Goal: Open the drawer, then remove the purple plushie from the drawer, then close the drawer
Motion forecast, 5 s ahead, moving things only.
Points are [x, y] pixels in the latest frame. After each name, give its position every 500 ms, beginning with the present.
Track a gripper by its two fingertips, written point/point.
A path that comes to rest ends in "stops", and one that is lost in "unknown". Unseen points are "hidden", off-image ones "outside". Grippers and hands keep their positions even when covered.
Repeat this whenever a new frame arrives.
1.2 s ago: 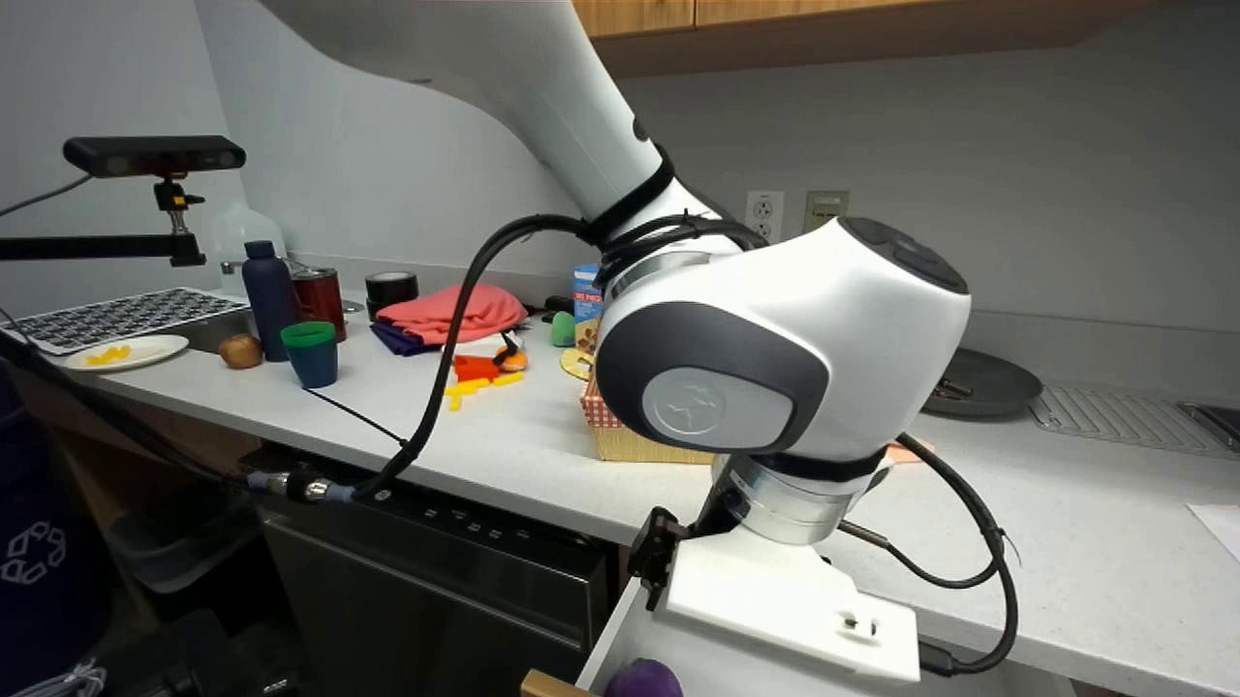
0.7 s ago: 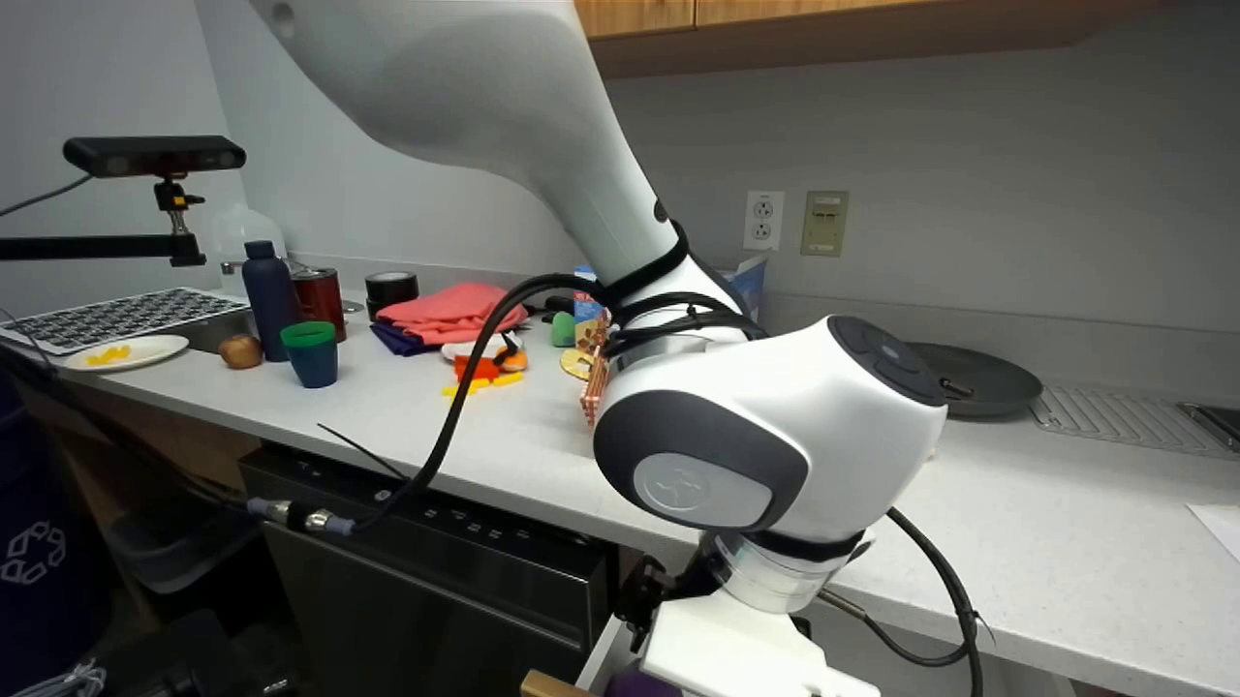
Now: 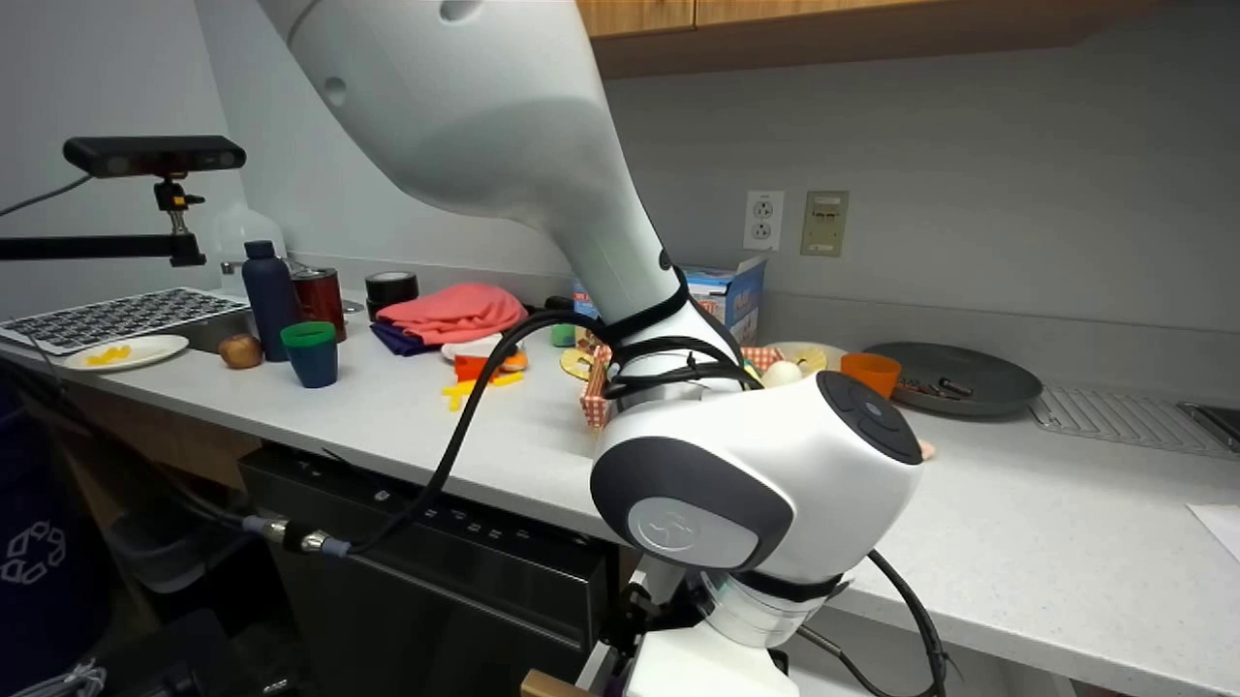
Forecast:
purple plushie: hidden hidden hidden [691, 665] [765, 501] [742, 431] [719, 361] [708, 351] [706, 381] [705, 393] hidden
robot gripper: outside outside outside [677, 641]/[722, 660] [742, 474]/[792, 476] [722, 411]/[764, 409] [702, 349]/[736, 342] [704, 334]/[754, 323] [720, 351]/[802, 336] [696, 464]/[810, 461] outside

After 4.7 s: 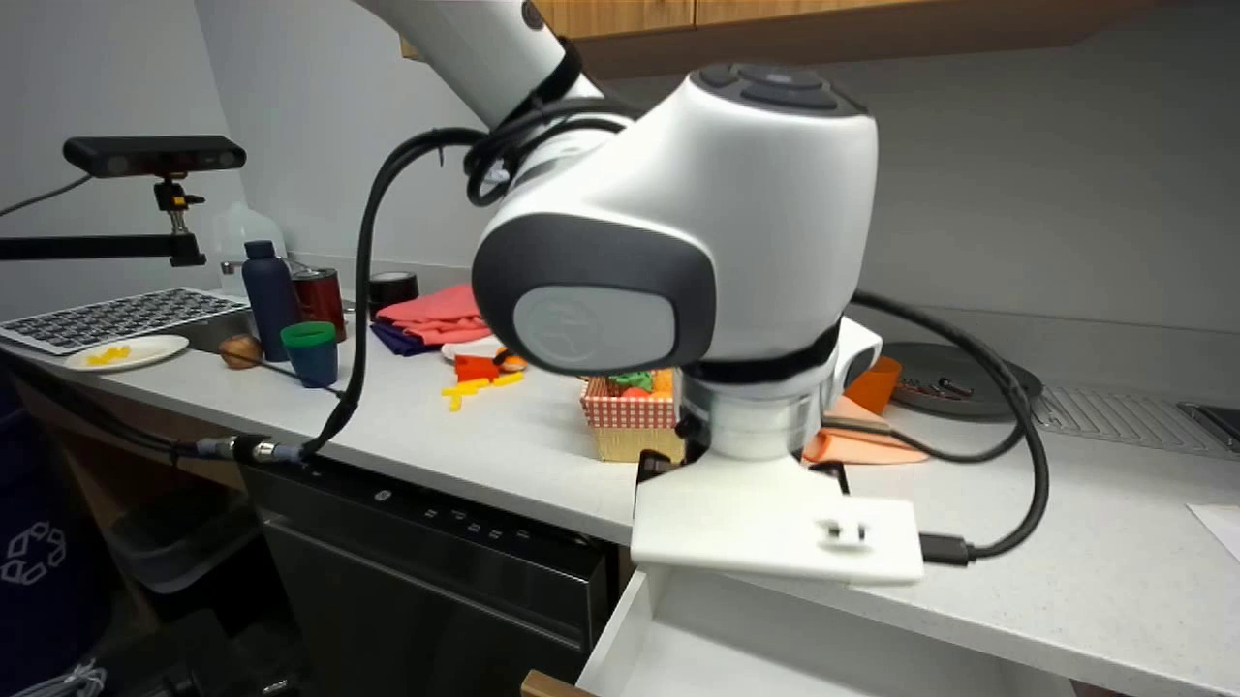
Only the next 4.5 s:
robot gripper: [674, 558]/[806, 569] outside outside outside outside outside [684, 656]/[778, 677] [710, 628]/[809, 654] [692, 610]/[807, 632] [666, 573]/[787, 592]

